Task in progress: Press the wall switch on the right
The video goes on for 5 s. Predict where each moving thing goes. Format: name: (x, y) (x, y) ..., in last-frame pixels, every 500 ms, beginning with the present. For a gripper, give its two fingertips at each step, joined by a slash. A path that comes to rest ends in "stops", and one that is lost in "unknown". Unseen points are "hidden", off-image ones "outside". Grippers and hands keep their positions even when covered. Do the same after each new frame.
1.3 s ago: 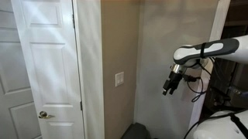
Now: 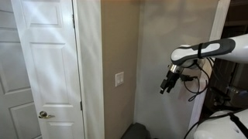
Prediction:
black robot gripper: (161, 93)/(168, 92) (152, 91)/(157, 90) (143, 88)/(147, 87) (134, 85)/(136, 84) (130, 81)/(131, 81) (127, 80)/(128, 80) (126, 80)/(126, 80) (124, 81)/(125, 81) (122, 81)/(123, 81) (124, 82)/(125, 82) (126, 83)/(127, 83)

